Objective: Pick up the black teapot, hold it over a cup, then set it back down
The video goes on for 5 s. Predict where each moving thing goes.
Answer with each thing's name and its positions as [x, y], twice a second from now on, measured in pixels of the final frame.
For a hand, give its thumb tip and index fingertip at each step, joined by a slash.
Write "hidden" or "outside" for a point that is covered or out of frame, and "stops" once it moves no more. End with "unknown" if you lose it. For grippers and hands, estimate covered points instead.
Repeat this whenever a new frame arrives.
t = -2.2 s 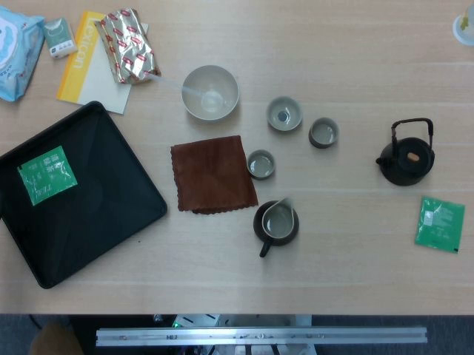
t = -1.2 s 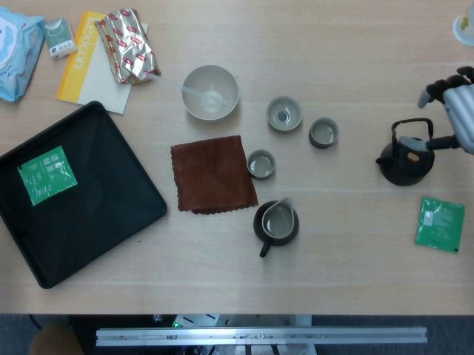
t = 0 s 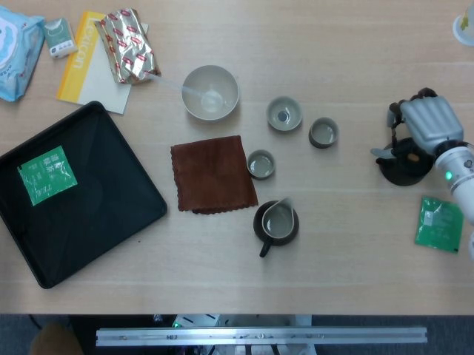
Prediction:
black teapot: [407, 158] [409, 160] [410, 162] [410, 163] [410, 163] [410, 163] [407, 162] [404, 160] [404, 155] [405, 143] [397, 127]
right robot hand: [371, 151]/[390, 126] [378, 157]/[397, 131] [380, 161]/[401, 138] [389, 169]/[410, 149] [392, 174]/[415, 159] [389, 173]/[417, 161] [386, 170]/[418, 158] [382, 162]/[421, 153] [379, 146]/[421, 146] [394, 120]/[422, 132] [388, 100]/[411, 114]

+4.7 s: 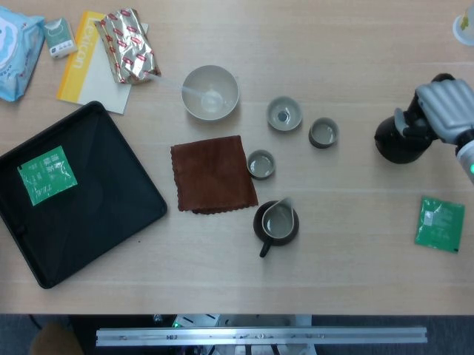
black teapot: [405, 136] [392, 121] [370, 105] [363, 99] [358, 100] [360, 97] [360, 95] [360, 93] [358, 96] [358, 104] [367, 115]
right robot hand: [398, 109]/[420, 124] [382, 94]/[404, 108] [353, 87]/[375, 97] [340, 89]/[362, 93] [330, 100]/[351, 97] [329, 100]/[350, 97] [327, 103]/[347, 99] [326, 105]/[346, 100] [325, 105]/[345, 101] [328, 105]/[350, 103] [347, 103]/[369, 107]

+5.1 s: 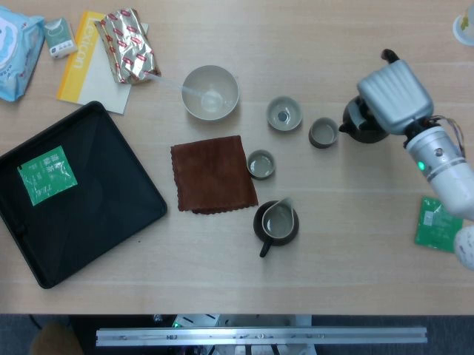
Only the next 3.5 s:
black teapot: [369, 118] [389, 140] [390, 148] [388, 147] stops
right robot hand: [352, 103]/[373, 108] [378, 123]/[397, 131] [382, 134]/[400, 142] [381, 140]/[394, 138] [380, 143]/[382, 125] [403, 131]/[397, 106] [438, 114]/[427, 85] outside
left robot hand: outside outside outside [9, 203]/[5, 146] [16, 209]/[14, 147] [19, 209]/[17, 147] [18, 206]/[15, 146] [11, 204]/[7, 146]

